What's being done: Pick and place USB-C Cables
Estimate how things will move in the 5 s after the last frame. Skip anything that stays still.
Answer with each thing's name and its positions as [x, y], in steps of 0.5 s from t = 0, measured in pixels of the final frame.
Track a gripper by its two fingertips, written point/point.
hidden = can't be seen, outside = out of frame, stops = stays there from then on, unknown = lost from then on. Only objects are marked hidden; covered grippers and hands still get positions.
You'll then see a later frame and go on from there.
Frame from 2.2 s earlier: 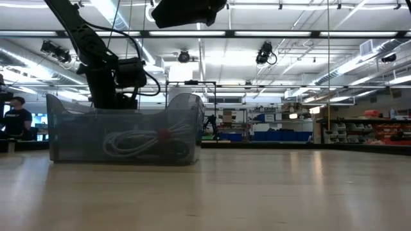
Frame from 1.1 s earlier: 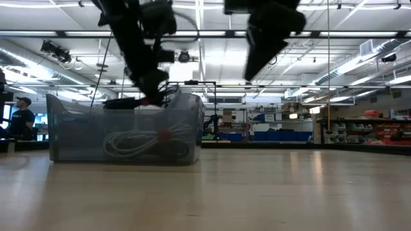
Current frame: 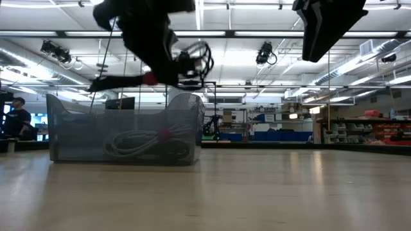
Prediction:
black coiled cable with red tie: [153, 73] [143, 88] [138, 97] [136, 109] [134, 122] [134, 127] stops
robot's left gripper: [175, 84]/[174, 84] [166, 99]/[165, 99] [163, 107]/[162, 107] [156, 111]/[154, 112] [157, 108]/[154, 109] [164, 40]/[160, 34] [36, 7]/outside outside outside outside outside
robot's right gripper: [314, 63]/[307, 61] [312, 63]/[303, 60] [311, 63]/[303, 60] [310, 63]/[302, 60] [310, 62]/[302, 60] [301, 63]/[293, 60] [290, 61]/[281, 57] [281, 61]/[273, 58] [282, 61]/[274, 59] [290, 60]/[282, 60] [297, 57]/[290, 58]

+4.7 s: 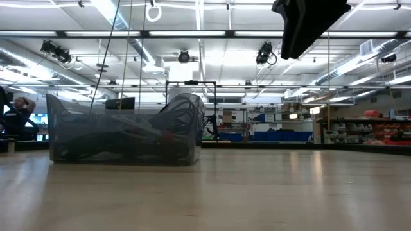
robot's left gripper: outside outside outside outside outside outside [81, 74]/[78, 74] [122, 101]/[121, 101] [123, 117]/[122, 120] [139, 91]/[136, 91] [174, 42]/[173, 40]
robot's right gripper: [293, 59]/[285, 59] [304, 54]/[295, 56] [304, 54]/[295, 56] [304, 54]/[295, 56] [304, 54]/[295, 56] [304, 54]/[295, 56] [304, 54]/[295, 56] [307, 52]/[297, 55] [306, 51]/[297, 54] [303, 51]/[294, 53] [288, 21]/[284, 25]

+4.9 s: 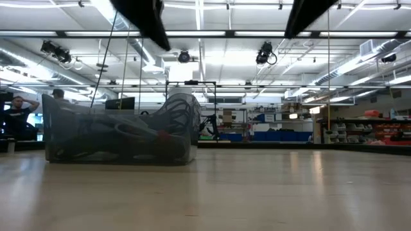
robot's left gripper: [168, 54]/[166, 53] [202, 18]/[201, 11] [195, 40]/[195, 35] [187, 50]/[187, 50] [174, 54]/[174, 54] [138, 33]/[138, 32] [121, 34]/[121, 33] [117, 43]/[117, 43] [113, 46]/[113, 46] [101, 35]/[101, 35] [100, 38]/[100, 38]
robot's right gripper: [293, 39]/[287, 40] outside [264, 31]/[262, 35] [266, 57]/[266, 57] [290, 32]/[290, 32] [310, 39]/[310, 39] [312, 39]/[312, 39] [314, 62]/[314, 62] [318, 64]/[317, 64] [318, 71]/[317, 71] [318, 72]/[318, 72]

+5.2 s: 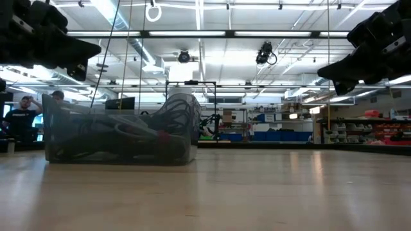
black coiled cable with red tie: [130, 126] [130, 126] [130, 126] [130, 126] [130, 126] [130, 126] [130, 126] [130, 126] [131, 127] [144, 127] [178, 119]
translucent plastic bin: [121, 132] [121, 132] [121, 132] [121, 132] [121, 132] [121, 132] [121, 132] [121, 132] [123, 132] [137, 132] [174, 121]
white coiled cable with red tie: [148, 135] [148, 135] [148, 135] [148, 135] [148, 135] [148, 135] [148, 135] [148, 135] [150, 135] [165, 134] [193, 129]
robot's right gripper: [318, 73]/[318, 73] [319, 74]/[318, 74] [317, 64]/[316, 64] [296, 35]/[295, 35] [250, 79]/[248, 79] [211, 35]/[208, 41] [192, 90]/[193, 93] [169, 106]/[170, 107] [168, 109]/[169, 110] [177, 112]/[177, 113] [201, 118]/[201, 118]

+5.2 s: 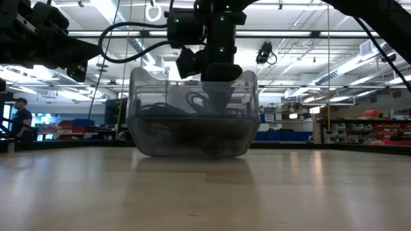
black coiled cable with red tie: [195, 114] [200, 114] [206, 119] [215, 129] stops
translucent plastic bin: [193, 114] [195, 122] [202, 129] [213, 133] stops
white coiled cable with red tie: [205, 126] [210, 127] [219, 130] [231, 134] stops
robot's right gripper: [215, 123]/[215, 123] [218, 107]/[218, 107] [227, 100]/[227, 100] [233, 117]/[233, 117] [233, 117]/[233, 117] [233, 117]/[233, 117] [233, 117]/[233, 117] [234, 91]/[233, 91] [266, 49]/[264, 54] [299, 72]/[294, 76] [316, 54]/[309, 60]

